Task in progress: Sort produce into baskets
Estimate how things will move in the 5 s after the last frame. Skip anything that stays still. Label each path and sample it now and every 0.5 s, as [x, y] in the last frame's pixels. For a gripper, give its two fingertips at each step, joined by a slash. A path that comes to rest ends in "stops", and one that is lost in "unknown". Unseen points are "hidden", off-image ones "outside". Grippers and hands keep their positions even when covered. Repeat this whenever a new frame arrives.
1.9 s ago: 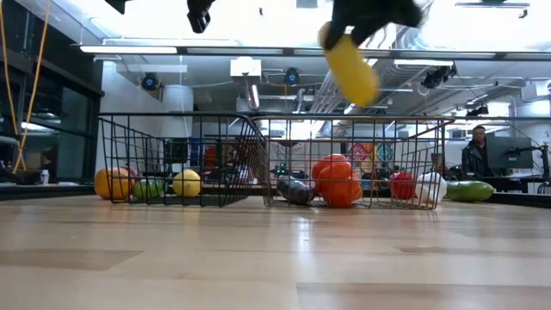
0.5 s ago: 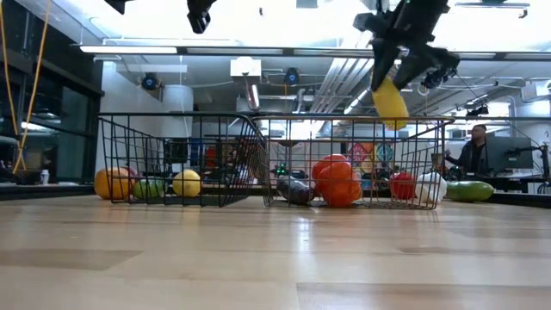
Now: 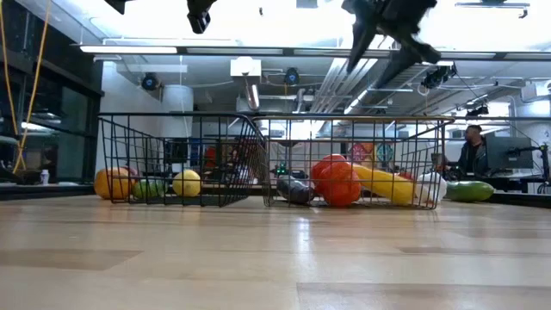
white garlic bulb: [430, 188] [430, 188] [430, 188] [430, 188] [430, 188] [432, 188] [437, 189] [442, 189] [443, 189] [442, 188] [416, 138]
robot's left gripper: outside outside outside [240, 5]/outside [239, 7]/outside [236, 14]/outside stops
robot's right gripper: [350, 74]/[376, 89] [398, 89]/[429, 92] [420, 150]/[453, 155] [420, 168]/[452, 176] [420, 171]/[452, 179] [422, 180]/[454, 187] [416, 183]/[447, 191] [428, 176]/[457, 184] [431, 185]/[461, 192] [437, 190]/[459, 194] [408, 150]/[424, 156]

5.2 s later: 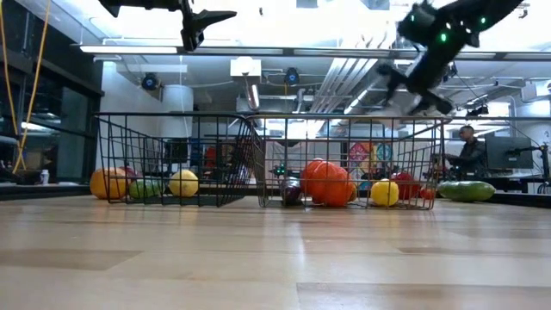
white garlic bulb: [399, 105] [384, 134] [369, 163] [357, 187] stops
robot's left gripper: [236, 14]/outside [236, 14]/outside [236, 14]/outside [236, 16]/outside [235, 23]/outside [234, 24]/outside [234, 26]/outside stops
robot's right gripper: [384, 114]/[396, 122] [353, 85]/[367, 102] [348, 69]/[363, 92] outside/[354, 29] outside/[504, 46] outside outside outside outside outside outside

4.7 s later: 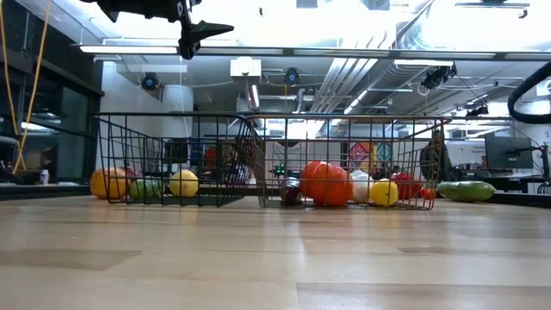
red apple: hidden hidden hidden [436, 92] [242, 60] [198, 80] [196, 120] [202, 156] [217, 180] stops
robot's left gripper: [233, 29]/outside [233, 31]/outside [232, 34]/outside outside outside outside outside outside [218, 55]/[219, 14] [77, 101]/[84, 64] outside
robot's right gripper: outside outside outside [399, 83]/[406, 95] [220, 48]/[232, 74] [188, 51]/[202, 78] [190, 53]/[204, 82] [197, 48]/[214, 80] [277, 12]/[289, 42] outside/[403, 7] outside

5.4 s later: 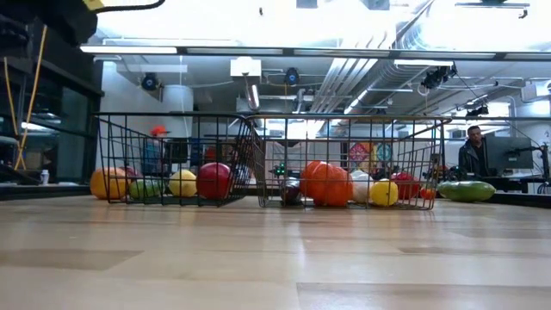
dark red pear: hidden hidden hidden hidden hidden hidden hidden [183, 96] [150, 161] [144, 174] [144, 174]
robot's left gripper: outside outside outside outside outside [122, 26]/outside [247, 52]/[265, 29] [165, 77]/[179, 71] [153, 82]/[173, 64] outside outside
robot's right gripper: outside outside/[421, 15] [424, 48]/[430, 78] [420, 50]/[427, 86] [418, 48]/[426, 85] [414, 10]/[423, 54] outside/[424, 30] outside/[418, 30] outside/[418, 30] outside/[417, 32] outside/[417, 34]

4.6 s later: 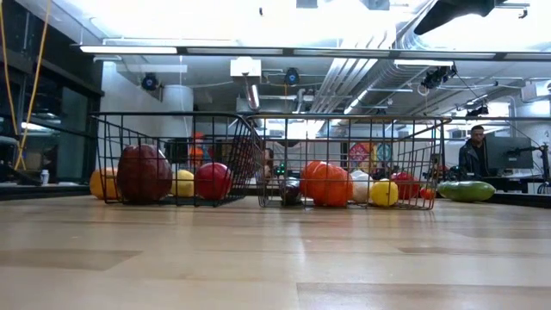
robot's left gripper: outside outside outside outside outside outside outside outside outside outside [13, 74]/outside

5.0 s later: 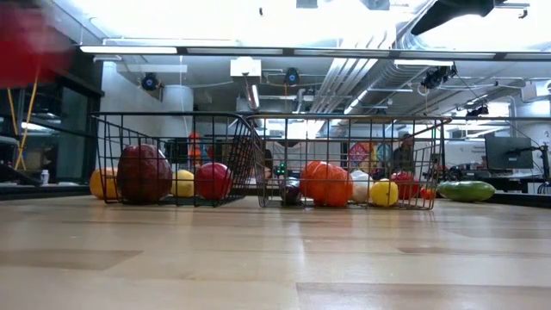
red apple: [26, 48] [188, 175] [201, 180] stops
yellow lemon: hidden hidden hidden hidden hidden hidden hidden [195, 58] [200, 111] [205, 165] [208, 186]
robot's left gripper: [13, 74]/outside [181, 93]/[207, 84] [121, 82]/[139, 54] outside outside outside outside [192, 67]/[207, 57] [201, 80]/[221, 77] [211, 101]/[232, 90] [232, 81]/[252, 63]
robot's right gripper: outside/[414, 34] outside/[399, 26] outside/[396, 25] outside/[394, 22] outside/[395, 23] outside/[395, 24] outside/[396, 25] outside/[396, 25] outside/[396, 25] outside/[364, 9] [371, 76]/[403, 88]

